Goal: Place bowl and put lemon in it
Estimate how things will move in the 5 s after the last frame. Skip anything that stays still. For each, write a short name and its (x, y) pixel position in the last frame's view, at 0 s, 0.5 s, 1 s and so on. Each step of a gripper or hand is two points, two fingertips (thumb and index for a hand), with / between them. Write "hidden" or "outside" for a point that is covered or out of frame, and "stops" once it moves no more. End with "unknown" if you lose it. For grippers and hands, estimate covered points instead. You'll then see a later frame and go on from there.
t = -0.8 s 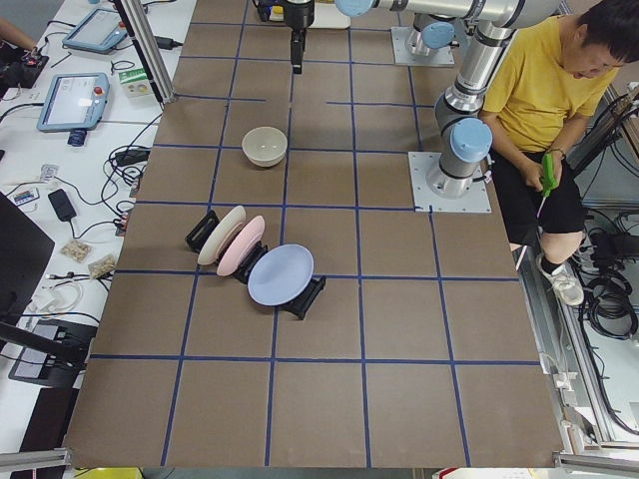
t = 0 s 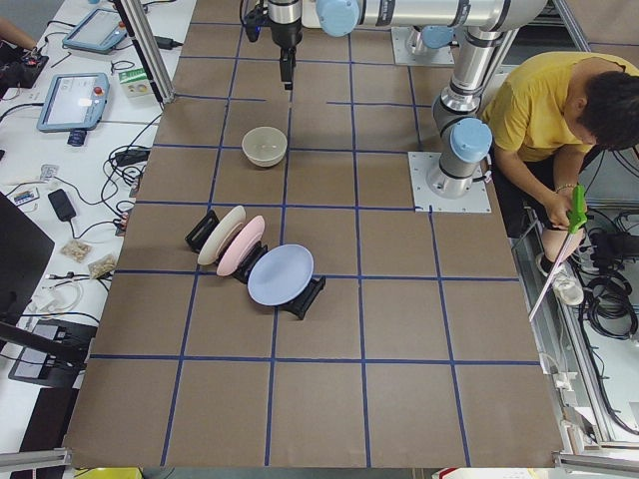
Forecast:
cream bowl: (265, 147) (265, 147) (265, 147) (265, 147) (265, 144) (267, 120) (279, 106) (290, 93) stops
right gripper: (289, 90)/(287, 85) (262, 138)/(258, 132) (260, 150)/(257, 145) (261, 159)/(259, 154) (262, 164)/(261, 160) (265, 139)/(264, 135) (278, 124)/(277, 120) (289, 110)/(288, 106) (284, 109)/(283, 105) (281, 107)/(280, 102) (293, 94)/(292, 90)
hand on the left: (571, 212)/(567, 227) (568, 214)/(564, 229) (567, 217)/(563, 232) (565, 219)/(561, 235) (565, 222)/(561, 238) (568, 224)/(564, 241) (569, 227)/(565, 242) (570, 230)/(566, 243) (566, 230)/(564, 244) (562, 231)/(561, 245) (557, 231)/(557, 245)
hand on the right: (569, 207)/(574, 220) (566, 207)/(570, 220) (565, 209)/(569, 222) (563, 210)/(567, 223) (563, 212)/(567, 225) (567, 214)/(570, 227) (568, 215)/(571, 228) (569, 217)/(572, 229) (567, 218)/(569, 230) (565, 219)/(566, 232) (559, 219)/(558, 232)

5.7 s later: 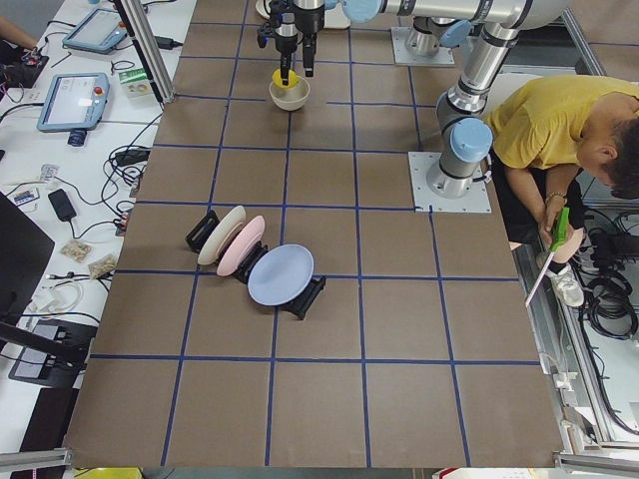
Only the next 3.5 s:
yellow lemon: (285, 78) (286, 83) (287, 89) (288, 93) stops
left gripper: (285, 85)/(286, 76) (285, 90)/(286, 81) (286, 96)/(287, 87) (286, 97)/(287, 88) (284, 92)/(285, 82) (280, 69)/(282, 61) (277, 47)/(278, 39) (274, 26)/(275, 19)
hand on the left: (550, 231)/(550, 245) (539, 217)/(538, 232) (528, 204)/(525, 218) (520, 200)/(516, 214) (517, 205)/(511, 219) (520, 206)/(516, 220) (524, 208)/(521, 221) (527, 210)/(526, 223)
hand on the right: (550, 218)/(548, 232) (540, 218)/(535, 233) (531, 218)/(522, 235) (524, 217)/(513, 234) (520, 215)/(508, 230) (527, 214)/(517, 229) (533, 212)/(526, 227) (539, 211)/(534, 226)

